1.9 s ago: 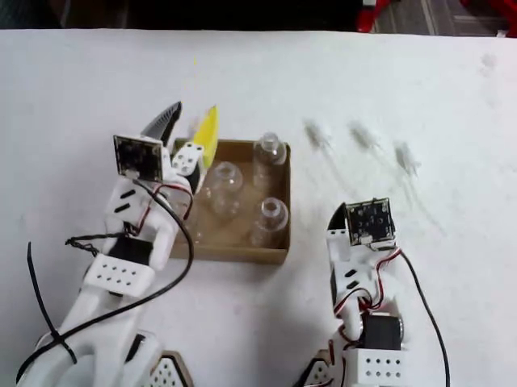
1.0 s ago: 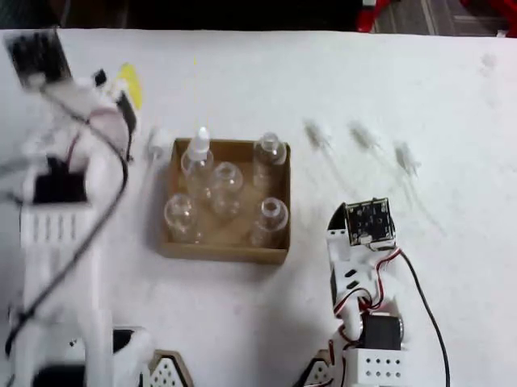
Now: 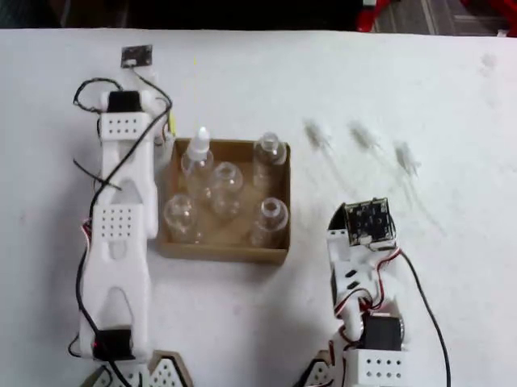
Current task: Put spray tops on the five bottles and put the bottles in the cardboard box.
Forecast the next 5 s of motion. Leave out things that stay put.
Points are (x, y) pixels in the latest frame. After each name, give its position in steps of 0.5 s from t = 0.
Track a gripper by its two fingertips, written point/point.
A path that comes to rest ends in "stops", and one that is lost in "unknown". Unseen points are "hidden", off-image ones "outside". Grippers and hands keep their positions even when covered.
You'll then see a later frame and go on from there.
white spray top: (156, 148) hidden hidden (103, 71) (108, 82) (150, 120) (154, 136) (164, 147) (173, 159) (181, 171) (184, 179)
left gripper: (145, 139)/(172, 135) (123, 91)/(147, 87) (100, 43)/(123, 38) (91, 62)/(121, 59) (94, 74)/(125, 71) (138, 104)/(165, 105) (142, 120)/(169, 123) (152, 134)/(179, 136) (162, 149)/(187, 150) (171, 164)/(194, 165) (175, 172)/(197, 174)

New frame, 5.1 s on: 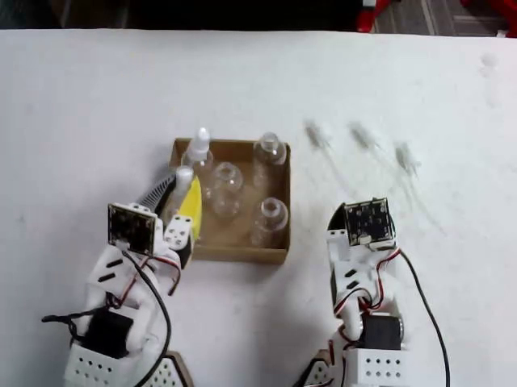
white spray top: (184, 180) (168, 179) (176, 194) stops
left gripper: (175, 173)/(197, 175) (159, 173)/(183, 176) (166, 185)/(196, 186) (137, 179)/(164, 178) (107, 183)/(128, 180) (82, 219)/(91, 216) (94, 218)/(102, 216) (110, 222)/(120, 222) (118, 224)/(128, 225) stops
right gripper: (343, 202)/(375, 198) (343, 202)/(375, 198) (343, 202)/(375, 198) (343, 202)/(375, 198) (342, 202)/(373, 197) (336, 198)/(366, 191) (342, 191)/(373, 186) (353, 184)/(385, 180) (354, 165)/(386, 161) (347, 139)/(378, 132) (332, 130)/(362, 121)

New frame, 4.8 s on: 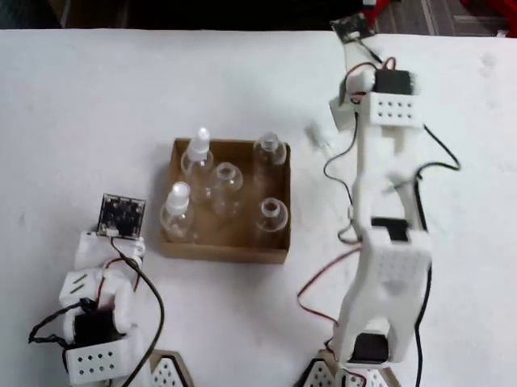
white spray top: (321, 140) hidden hidden hidden hidden hidden hidden hidden (329, 80) (243, 67) (217, 86)
left gripper: (118, 224)/(128, 225) (128, 223)/(138, 225) stops
right gripper: (343, 123)/(373, 114) (317, 141)/(345, 130) (321, 148)/(347, 137) (338, 151)/(363, 141) (334, 148)/(359, 137) (338, 153)/(358, 144) (359, 124)/(376, 117) (354, 96)/(376, 88) (313, 82)/(341, 73) (227, 65)/(255, 56) (200, 81)/(227, 71)

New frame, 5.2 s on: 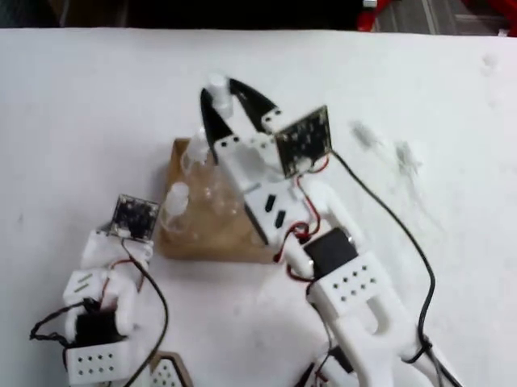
white spray top: (220, 94) (221, 98) (225, 126) (228, 155) (231, 173) stops
right gripper: (204, 88)/(230, 79) (204, 90)/(230, 82) (209, 120)/(232, 111) (210, 144)/(233, 133) (209, 150)/(232, 137) (277, 110)/(301, 103) (378, 70)/(407, 71) (359, 129)/(386, 118) (358, 135)/(382, 125) (358, 142)/(377, 132) (360, 137)/(376, 128)

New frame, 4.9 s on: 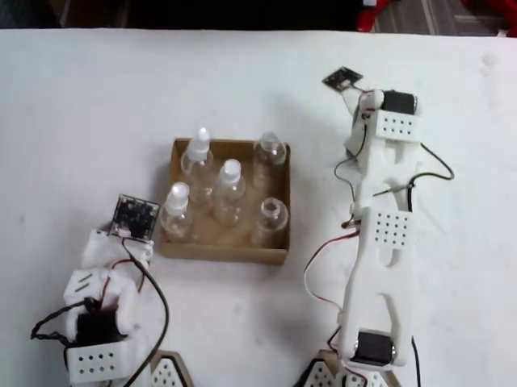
white spray top: hidden hidden hidden (345, 92) (303, 59) (277, 44) (274, 57) (272, 72) (273, 99) (275, 125) (274, 137)
right gripper: (358, 147)/(373, 137) (369, 103)/(387, 95) (366, 84)/(388, 78) (329, 87)/(357, 86) (287, 48)/(315, 45) (262, 29)/(288, 25) (259, 43)/(284, 39) (258, 58)/(282, 54) (261, 83)/(288, 77) (264, 109)/(294, 100) (269, 111)/(298, 102)

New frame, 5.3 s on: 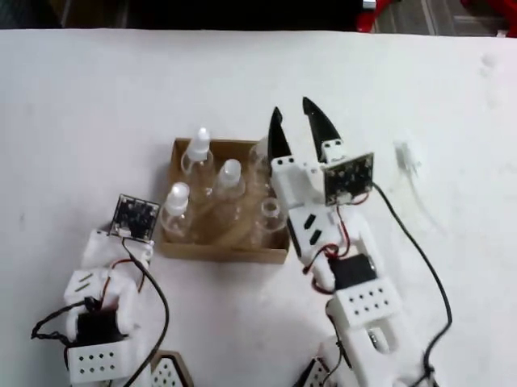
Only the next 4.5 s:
right gripper: (276, 106)/(305, 97) (361, 121)/(392, 119) (382, 144)/(411, 145) (383, 164)/(411, 166) (381, 166)/(409, 167) (385, 153)/(421, 150) (392, 143)/(431, 139) (394, 153)/(426, 151) (392, 158)/(421, 156) (394, 163)/(420, 161)

